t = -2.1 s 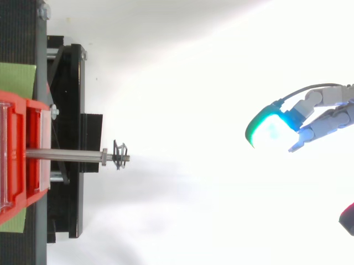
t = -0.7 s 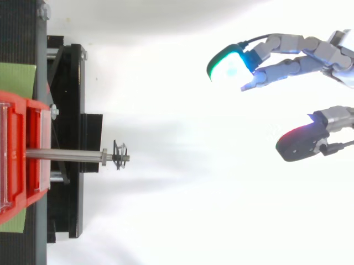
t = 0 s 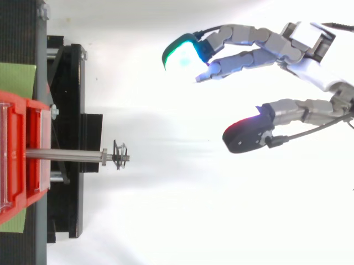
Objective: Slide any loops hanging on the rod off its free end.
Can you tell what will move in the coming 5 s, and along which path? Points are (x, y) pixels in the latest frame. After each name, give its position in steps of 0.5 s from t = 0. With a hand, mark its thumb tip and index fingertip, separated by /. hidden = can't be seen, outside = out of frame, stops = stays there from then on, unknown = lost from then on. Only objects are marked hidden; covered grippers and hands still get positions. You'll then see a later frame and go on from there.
black square loop: (116, 155) (116, 155) (116, 155) (116, 155) (116, 155) (116, 155) (116, 155) (116, 155) (117, 165) (114, 172) (111, 169)
robot hand with glowing fingertips: (222, 129)/(175, 75) (195, 152)/(154, 93) (174, 166)/(139, 125) (159, 172)/(123, 132) (151, 175)/(115, 132) (144, 179)/(108, 132) (137, 181)/(102, 131) (133, 177)/(99, 132) (133, 192)/(98, 157) (134, 204)/(97, 174) (134, 201)/(97, 173)

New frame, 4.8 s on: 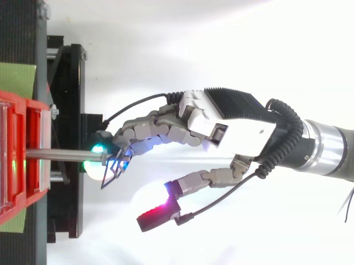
black square loop: (110, 172) (113, 166) (116, 161) (129, 168) (130, 168) (136, 158) (151, 157) (166, 156) (179, 155) (186, 153) (207, 156)
black square loop: (117, 164) (120, 162) (122, 160) (134, 161) (134, 161) (142, 153) (160, 151) (178, 149) (191, 148) (197, 148) (220, 148)
black square loop: (125, 159) (126, 159) (126, 158) (144, 168) (144, 167) (150, 160) (168, 150) (186, 144) (200, 144) (205, 145) (222, 146)
robot hand with glowing fingertips: (134, 205)/(97, 176) (132, 196)/(97, 170) (130, 184)/(99, 165) (130, 182)/(117, 178) (131, 181)/(118, 177) (138, 171)/(127, 169) (154, 169)/(146, 170) (169, 171)/(164, 170) (179, 173)/(177, 171) (181, 169)/(184, 172) (201, 178)/(199, 168)

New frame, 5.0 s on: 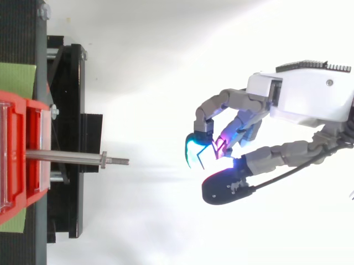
black square loop: (207, 156) (211, 161) (207, 161) (211, 157) hidden hidden hidden hidden (242, 173) stops
black square loop: (220, 148) (224, 153) (222, 154) (221, 154) hidden hidden hidden hidden hidden hidden hidden
robot hand with glowing fingertips: (201, 178)/(199, 168) (199, 176)/(204, 175) (199, 180)/(201, 176) (192, 180)/(197, 177) (190, 179)/(196, 177) (189, 178)/(197, 178) (190, 178)/(198, 178) (191, 173)/(198, 174) (186, 170)/(189, 171) (181, 174)/(180, 171) (181, 174)/(180, 171)

